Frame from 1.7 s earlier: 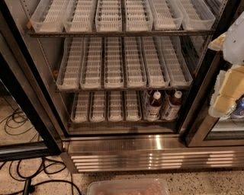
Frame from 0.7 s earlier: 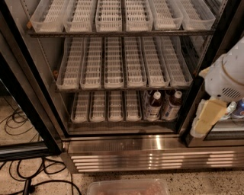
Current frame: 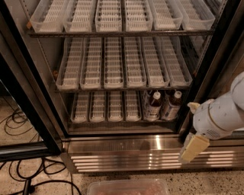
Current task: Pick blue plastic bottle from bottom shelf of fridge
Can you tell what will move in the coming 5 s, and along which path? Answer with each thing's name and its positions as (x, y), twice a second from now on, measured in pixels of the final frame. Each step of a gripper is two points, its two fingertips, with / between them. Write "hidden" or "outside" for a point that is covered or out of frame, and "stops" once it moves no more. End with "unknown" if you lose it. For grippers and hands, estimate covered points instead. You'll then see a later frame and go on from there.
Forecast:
robot gripper: (182, 162)/(188, 104) (181, 159)/(186, 104) (173, 162)/(183, 110) (163, 167)/(181, 120) (153, 172)/(179, 130) (149, 167)/(178, 129) (145, 163)/(177, 129) (141, 148)/(169, 127) (138, 140)/(166, 124) (137, 141)/(167, 124) (136, 139)/(166, 122)

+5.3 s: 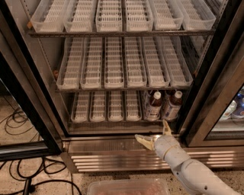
robot gripper: (135, 136)/(164, 120) (137, 131)/(162, 118) (138, 126)/(159, 115) (140, 121)/(161, 111) (140, 118)/(162, 108) (141, 114)/(163, 105) (139, 112)/(162, 104) (141, 110)/(161, 103) (143, 109)/(160, 102) stops

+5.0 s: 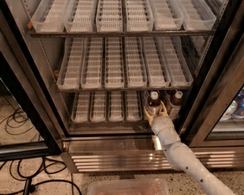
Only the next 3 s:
blue-labelled plastic bottle: (153, 106) (155, 106) (157, 106) (161, 112) (162, 114) stops
blue-labelled plastic bottle: (149, 97) (150, 99) (151, 101) (151, 105) stops
robot gripper: (144, 107)/(162, 102) (146, 106)/(164, 100) (147, 107)/(167, 101) (150, 114)/(172, 110) (151, 116)/(174, 113) stops

